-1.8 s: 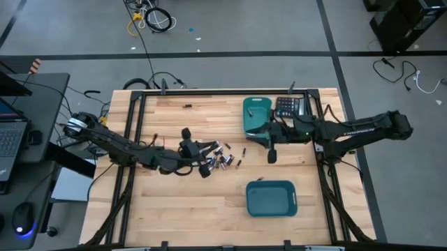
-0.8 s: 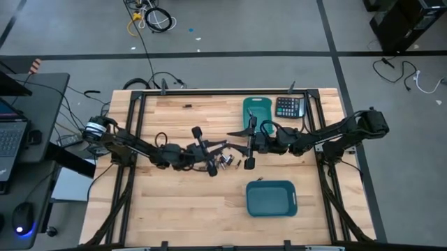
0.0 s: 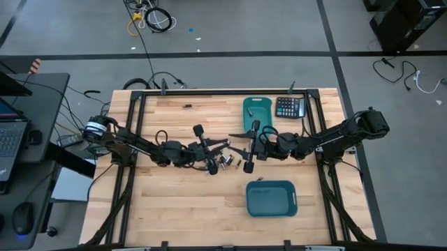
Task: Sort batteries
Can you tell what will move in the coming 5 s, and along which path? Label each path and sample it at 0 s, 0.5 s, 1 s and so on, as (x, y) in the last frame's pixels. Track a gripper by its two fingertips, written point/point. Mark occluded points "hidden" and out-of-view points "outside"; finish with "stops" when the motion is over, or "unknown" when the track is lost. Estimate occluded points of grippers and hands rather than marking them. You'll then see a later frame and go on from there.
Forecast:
silver battery: (228, 142) (228, 144) (228, 144) (228, 139) (236, 127) (250, 117) (251, 124) (253, 132) stops
robot's left gripper: (228, 141)/(229, 142) (228, 142)/(229, 143) (229, 144)/(229, 145) (226, 136)/(228, 142) (216, 131)/(221, 136) (205, 127)/(210, 131) (205, 127)/(211, 132) (206, 128)/(211, 133) (208, 137)/(213, 142) (219, 162)/(220, 166) (210, 159)/(211, 162)
robot's right gripper: (227, 146)/(229, 136) (227, 148)/(228, 139) (227, 144)/(227, 141) (227, 142)/(227, 140) (238, 123)/(238, 122) (253, 116)/(254, 115) (262, 120)/(263, 119) (261, 121)/(263, 119) (257, 120)/(259, 117) (257, 124)/(259, 120) (256, 127)/(258, 123)

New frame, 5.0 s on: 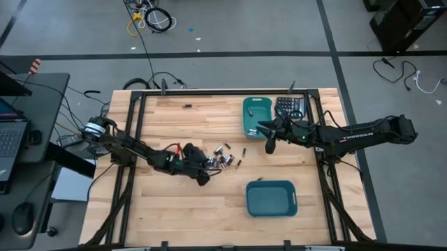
silver battery: (211, 160) (211, 160) (211, 160) (210, 158) (210, 156) (214, 153) (227, 147) (229, 145) stops
robot's left gripper: (210, 159)/(211, 162) (208, 157)/(209, 160) (207, 156)/(210, 161) (208, 156)/(211, 161) (208, 155)/(209, 156) (214, 152)/(214, 153) (225, 146)/(226, 147) (227, 144)/(228, 146) (228, 144)/(229, 146) (229, 145)/(229, 147) (232, 145)/(233, 146)
robot's right gripper: (256, 127)/(258, 123) (256, 127)/(258, 123) (256, 127)/(258, 123) (256, 127)/(258, 123) (256, 127)/(258, 123) (256, 128)/(258, 125) (254, 133)/(255, 128) (247, 143)/(247, 137) (231, 149)/(232, 142) stops

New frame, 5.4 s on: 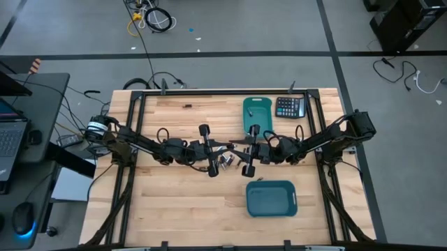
silver battery: (233, 146) (233, 146) (235, 139) (237, 133) (239, 126) hidden hidden hidden (263, 130) hidden hidden
robot's left gripper: (232, 145)/(233, 146) (232, 145)/(233, 149) (231, 145)/(232, 148) (231, 144)/(232, 151) (229, 146)/(231, 154) (229, 145)/(231, 153) (229, 145)/(231, 153) (228, 145)/(231, 153) (223, 150)/(225, 157) (214, 141)/(218, 148) (215, 143)/(218, 149)
robot's right gripper: (228, 148)/(229, 141) (228, 146)/(229, 143) (228, 145)/(228, 143) (228, 143)/(229, 141) (238, 126)/(239, 124) (254, 121)/(255, 120) (260, 122)/(261, 121) (260, 123)/(261, 121) (256, 119)/(258, 117) (255, 128)/(256, 125) (255, 128)/(257, 126)

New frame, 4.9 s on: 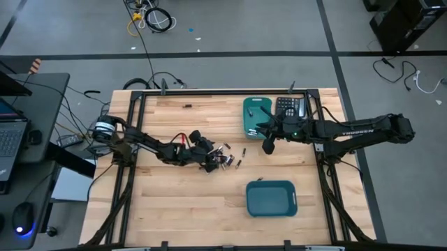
silver battery: (219, 150) (219, 149) (219, 148) (218, 147) (220, 146) (225, 145) (231, 143) (237, 149) stops
robot's left gripper: (215, 143)/(218, 149) (216, 146)/(219, 152) (214, 145)/(217, 151) (214, 146)/(216, 150) (216, 146)/(217, 147) (222, 146)/(223, 148) (229, 141)/(230, 143) (236, 148)/(237, 151) stops
robot's right gripper: (255, 128)/(257, 126) (255, 128)/(256, 126) (255, 128)/(256, 126) (255, 128)/(256, 126) (255, 128)/(256, 126) (254, 130)/(255, 127) (251, 132)/(251, 129) (252, 140)/(252, 137) (249, 153)/(249, 149) (244, 153)/(244, 145) (237, 154)/(238, 143)

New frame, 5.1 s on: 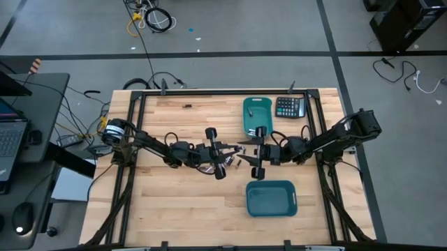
silver battery: (240, 149) (240, 149) (239, 149) (237, 142) (243, 127) (249, 120) (251, 117) hidden hidden hidden hidden
robot's left gripper: (238, 147)/(239, 150) (238, 147)/(239, 150) (238, 147)/(239, 150) (236, 139)/(239, 147) (221, 130)/(226, 135) (218, 129)/(224, 134) (220, 130)/(226, 135) (220, 130)/(226, 135) (220, 130)/(226, 135) (220, 130)/(226, 135) (225, 147)/(229, 154)
robot's right gripper: (237, 153)/(238, 143) (237, 150)/(237, 145) (237, 149)/(237, 146) (237, 142)/(237, 139) (242, 125)/(244, 123) (248, 119)/(250, 117) (252, 121)/(253, 119) (261, 124)/(262, 123) (263, 127)/(264, 125) (262, 127)/(264, 125) (255, 121)/(256, 119)

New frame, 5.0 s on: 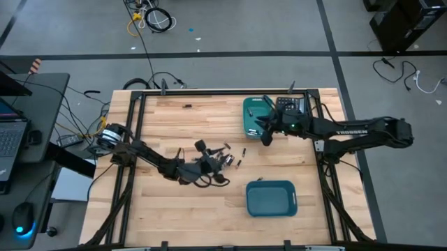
silver battery: hidden hidden (209, 169) (209, 169) (209, 169) (209, 169) (210, 169) (212, 169) (213, 169) (220, 164) (235, 151)
robot's left gripper: (225, 147)/(229, 154) (212, 164)/(214, 171) (210, 169)/(212, 176) (210, 167)/(212, 174) (209, 167)/(211, 173) (209, 167)/(211, 173) (209, 168)/(210, 173) (210, 169)/(210, 171) (210, 169)/(211, 171) (214, 168)/(214, 170) (231, 150)/(232, 152)
robot's right gripper: (255, 121)/(256, 119) (254, 126)/(255, 123) (254, 127)/(255, 124) (254, 127)/(255, 124) (254, 127)/(255, 124) (254, 127)/(255, 125) (254, 128)/(255, 125) (254, 128)/(255, 125) (254, 128)/(255, 125) (254, 128)/(255, 125) (252, 134)/(252, 131)

